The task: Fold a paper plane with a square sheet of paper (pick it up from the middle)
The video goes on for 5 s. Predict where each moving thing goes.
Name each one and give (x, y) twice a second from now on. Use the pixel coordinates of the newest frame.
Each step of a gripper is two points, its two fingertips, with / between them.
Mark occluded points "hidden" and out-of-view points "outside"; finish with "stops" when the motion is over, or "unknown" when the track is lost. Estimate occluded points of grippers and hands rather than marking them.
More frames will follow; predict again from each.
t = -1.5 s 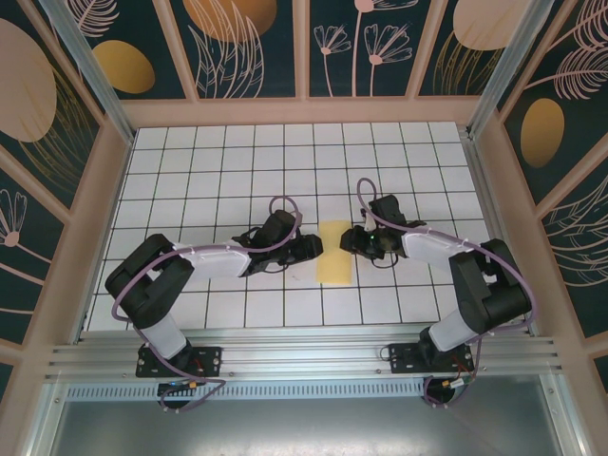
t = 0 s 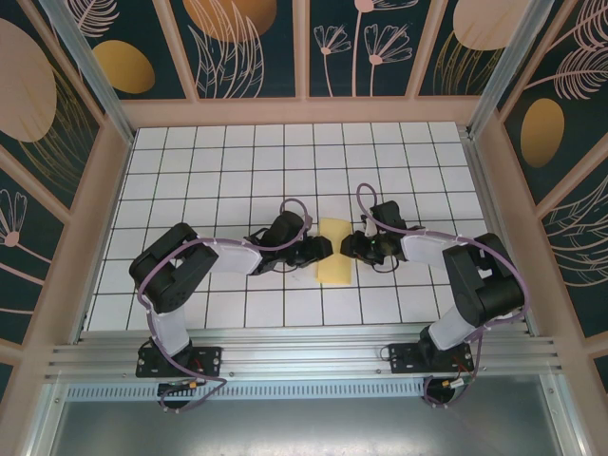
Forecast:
yellow sheet of paper: (334, 251) (333, 250) (332, 250) (331, 250) (330, 250) (329, 250) (329, 250) (323, 247) (314, 249) (311, 253) (313, 255)
robot's left gripper: (321, 255)/(332, 251) (326, 245)/(333, 241) (329, 242)/(330, 241) (326, 240)/(326, 240) (325, 241)/(325, 241) (324, 243)/(324, 243) (324, 242)/(324, 242) (306, 234)/(319, 228) (280, 241)/(287, 238) (288, 258)/(290, 257) (294, 267)/(294, 266)
robot's right gripper: (342, 251)/(352, 255) (342, 251)/(352, 255) (342, 251)/(352, 254) (324, 250)/(341, 248) (316, 279)/(337, 270) (320, 276)/(336, 268) (327, 271)/(329, 270) (322, 266)/(322, 266) (303, 263)/(303, 263) stops

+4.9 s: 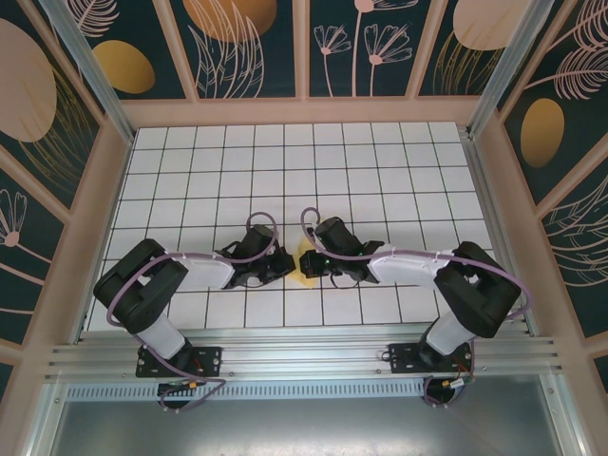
robot's left gripper: (293, 267)/(294, 267) (295, 266)/(296, 265) (295, 266)/(295, 265) (295, 265)/(296, 265) (295, 265)/(296, 265) (295, 265)/(296, 265) (295, 265)/(297, 264) (299, 248)/(301, 247) (310, 250)/(311, 249) stops
robot's right gripper: (302, 265)/(302, 265) (310, 263)/(311, 263) (316, 264)/(318, 264) stops

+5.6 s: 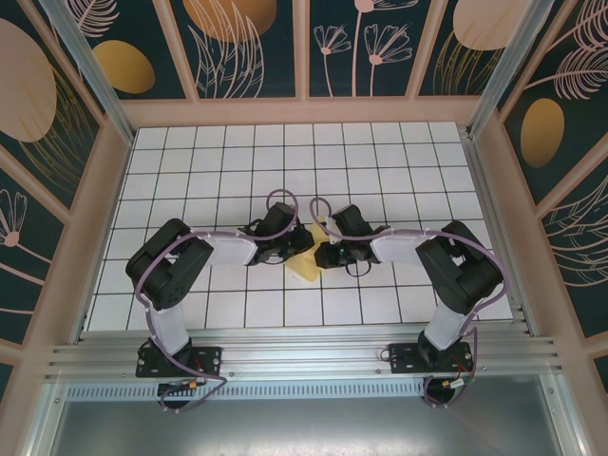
robot's right gripper: (317, 261)/(319, 261) (317, 261)/(319, 261) (317, 260)/(319, 260) (315, 259)/(320, 258) (310, 249)/(313, 249) (304, 266)/(305, 266) (304, 269)/(305, 269) (305, 272)/(306, 272) (308, 258)/(311, 258) (304, 273)/(306, 274) (306, 276)/(308, 276)

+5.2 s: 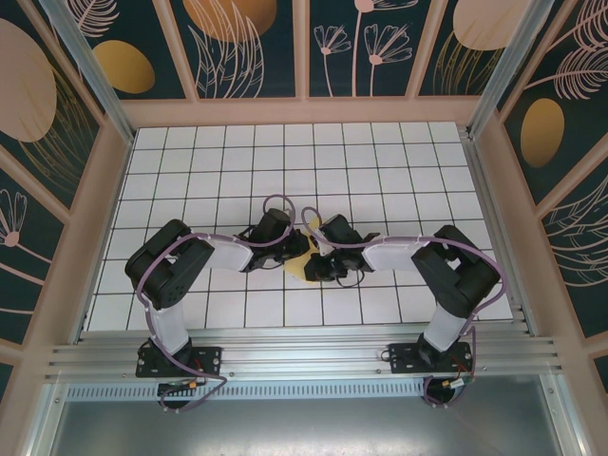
robot's right gripper: (307, 277)/(308, 277) (309, 279)/(310, 279) (312, 283)/(314, 283) (318, 283)/(320, 284) (305, 267)/(307, 268) (310, 273)/(312, 274) stops

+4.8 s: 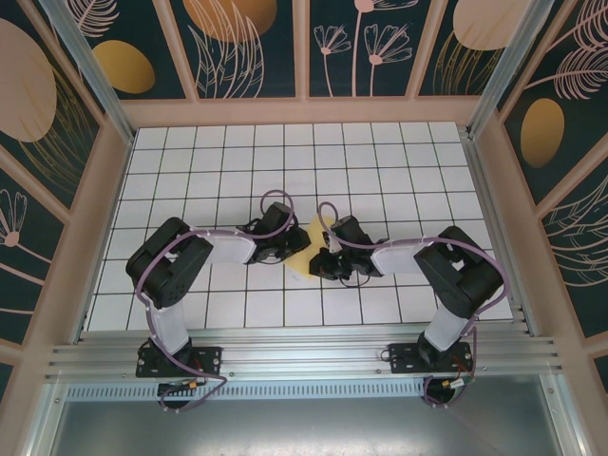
yellow sheet of paper: (313, 246) (312, 244) (309, 237) (308, 235) (309, 235) (309, 241) (311, 248) stops
robot's left gripper: (302, 243)/(306, 241) (301, 240)/(305, 238) (296, 229)/(301, 226) (296, 230)/(301, 227) (296, 229)/(300, 227) (297, 231)/(302, 228) (295, 229)/(301, 226) (303, 238)/(304, 237) (304, 245)/(306, 245) stops
robot's right gripper: (310, 272)/(312, 272) (310, 272)/(312, 272) (310, 272)/(312, 273) (299, 249)/(300, 249) (300, 256)/(302, 256) (305, 263)/(305, 263) (309, 273)/(309, 273) (308, 273)/(309, 273) (308, 272)/(309, 272) (309, 267)/(311, 267) (314, 277)/(315, 277)

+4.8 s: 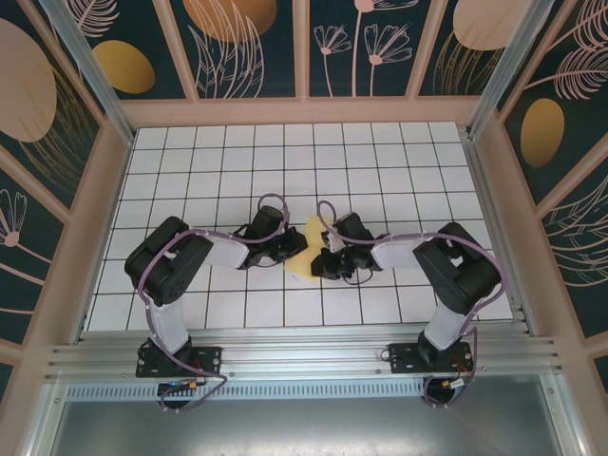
robot's left gripper: (305, 245)/(306, 245) (305, 245)/(306, 244) (305, 245)/(306, 244) (301, 240)/(303, 239) (296, 237)/(300, 235) (300, 237)/(302, 236) (309, 256)/(310, 255) stops
robot's right gripper: (312, 274)/(313, 274) (319, 284)/(321, 284) (308, 266)/(309, 266) (310, 270)/(310, 270) (311, 273)/(311, 273) (320, 250)/(331, 253) (322, 263)/(335, 268) (320, 261)/(331, 265) (319, 259)/(329, 264) stops

